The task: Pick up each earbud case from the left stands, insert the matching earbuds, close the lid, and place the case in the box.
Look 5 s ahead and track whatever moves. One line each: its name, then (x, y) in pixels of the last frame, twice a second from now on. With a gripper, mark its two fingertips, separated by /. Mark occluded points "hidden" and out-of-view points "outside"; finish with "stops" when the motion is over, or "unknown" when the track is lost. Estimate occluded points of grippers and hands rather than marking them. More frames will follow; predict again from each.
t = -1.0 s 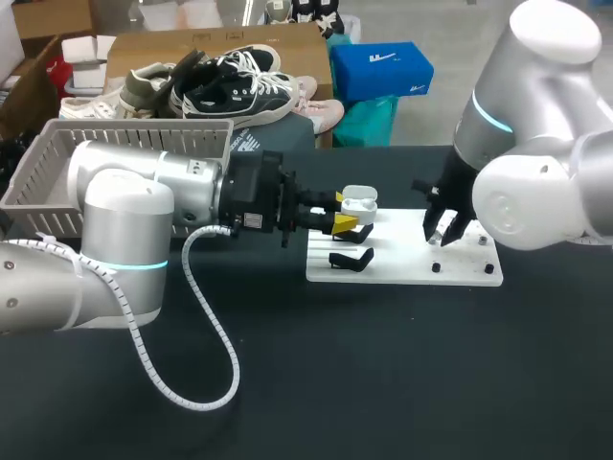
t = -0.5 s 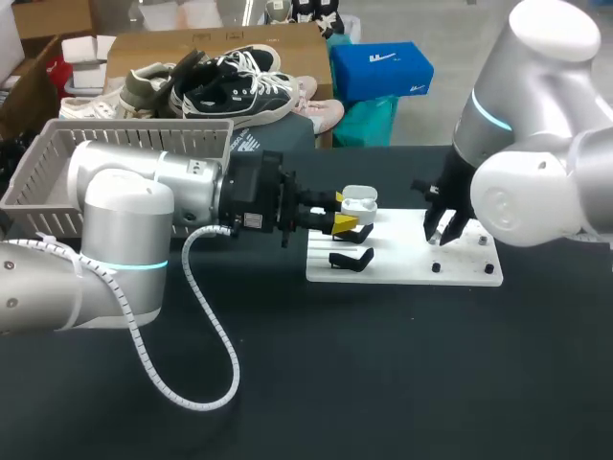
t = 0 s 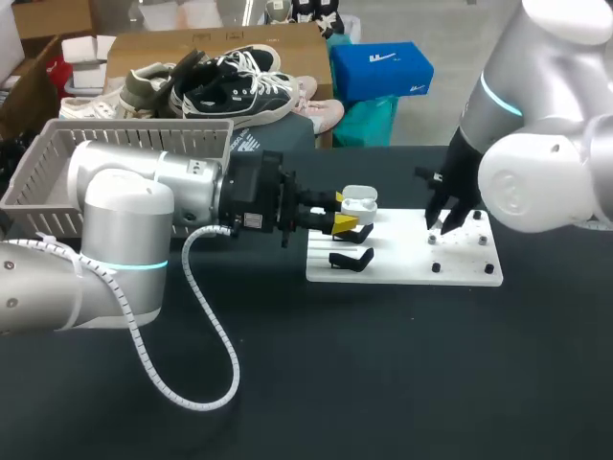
white earbud: (437, 226) (431, 198) (426, 171) (385, 180) (373, 180) (371, 183) (363, 188) (357, 192) (355, 194) (354, 196) (353, 199)
robot's right gripper: (434, 227)/(442, 230) (443, 194)/(452, 195) (421, 172)/(430, 171) (381, 184)/(390, 182) (367, 183)/(376, 181) (365, 186)/(375, 184) (356, 191)/(365, 189) (351, 196)/(361, 193) (350, 198)/(360, 195) stops

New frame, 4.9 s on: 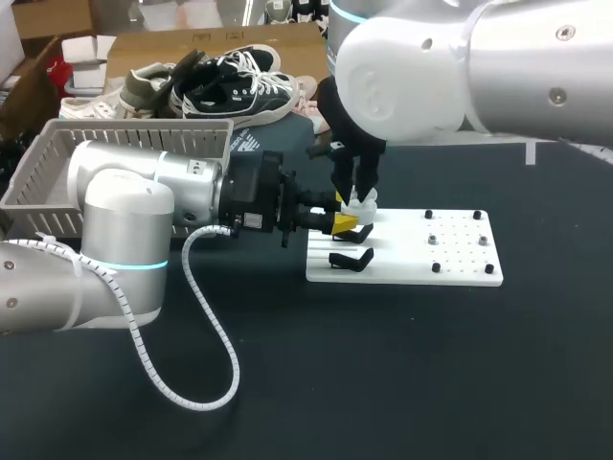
white earbud case: (359, 206) (359, 206) (359, 206) (359, 206) (359, 206) (359, 208) (359, 210) (355, 208) (311, 199) (236, 183) (178, 179)
robot's left gripper: (356, 209)/(356, 221) (356, 209)/(356, 221) (356, 209)/(356, 221) (356, 209)/(356, 221) (356, 209)/(356, 221) (356, 209)/(356, 221) (356, 209)/(356, 221) (352, 207)/(352, 220) (308, 200)/(309, 212) (228, 186)/(234, 194) (171, 186)/(180, 190)
robot's right gripper: (348, 201)/(357, 199) (345, 203)/(361, 198) (339, 180)/(387, 172) (361, 168)/(418, 163) (363, 181)/(419, 178) (361, 188)/(417, 185) (365, 178)/(422, 178) (407, 173)/(460, 177) (430, 187)/(481, 194) stops

